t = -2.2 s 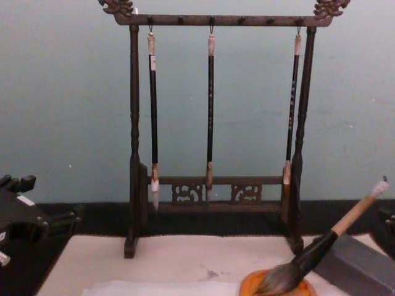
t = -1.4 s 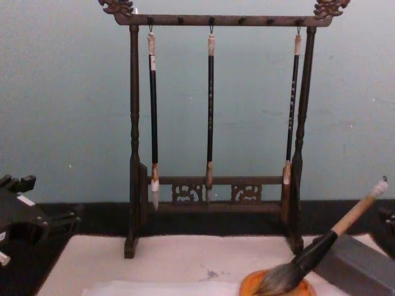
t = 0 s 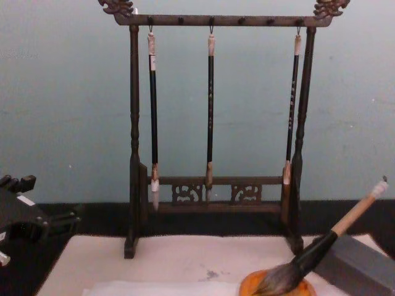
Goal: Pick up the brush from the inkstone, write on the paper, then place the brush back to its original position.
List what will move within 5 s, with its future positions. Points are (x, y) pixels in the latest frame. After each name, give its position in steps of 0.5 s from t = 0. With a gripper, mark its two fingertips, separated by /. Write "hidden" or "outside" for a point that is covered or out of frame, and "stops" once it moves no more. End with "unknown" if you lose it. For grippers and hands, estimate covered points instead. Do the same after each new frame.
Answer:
large calligraphy brush with wooden handle: (317, 247) (317, 247) (317, 247) (317, 247) (317, 246) (317, 246) (318, 233) (318, 212) (296, 167) (262, 187) (229, 207)
robot's right gripper: outside (390, 184)/outside (361, 174)/(381, 211) (353, 173)/(373, 210) (355, 177)/(370, 205) (360, 186)/(367, 198) (363, 188)/(367, 194) (367, 155)/(370, 161) (329, 87)/(333, 92) (259, 84)/(264, 85) (222, 118)/(228, 118)

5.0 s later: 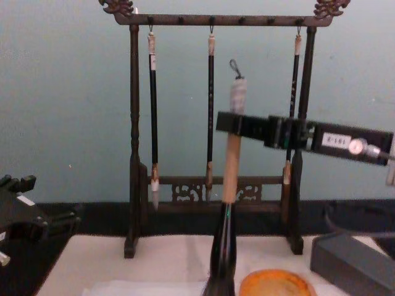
large calligraphy brush with wooden handle: (229, 207) (234, 225) (239, 244) (227, 236) (214, 227) (215, 248) (229, 251) (241, 240) (241, 217) (245, 188) (267, 178)
robot's right gripper: (222, 118)/(228, 118) (213, 142)/(219, 141) (228, 151)/(234, 149) (238, 139)/(244, 138) (209, 128)/(215, 128) (204, 161)/(210, 159) (221, 162)/(227, 160) (234, 151)/(240, 150) (236, 125)/(242, 125) (243, 93)/(249, 93) (280, 87)/(285, 90)

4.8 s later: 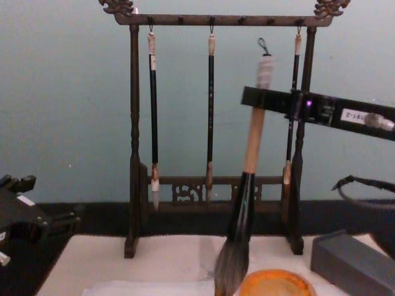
large calligraphy brush with wooden handle: (248, 183) (294, 175) (321, 192) (323, 227) (317, 240) (315, 246) stops
robot's right gripper: (250, 91)/(256, 92) (330, 92)/(334, 98) (369, 125)/(372, 132) (372, 173)/(375, 180) (366, 195)/(369, 202) (364, 201)/(367, 208) (362, 197)/(366, 204) (361, 194)/(366, 206) (355, 184)/(370, 216) (354, 179)/(373, 221) (369, 181)/(390, 223)

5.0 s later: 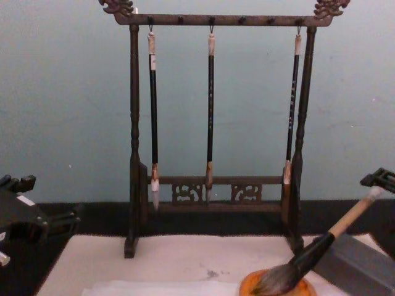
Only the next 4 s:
robot's right gripper: (369, 181)/(390, 223) (374, 150)/outside (330, 194)/(378, 174) (326, 213)/(373, 193) stops

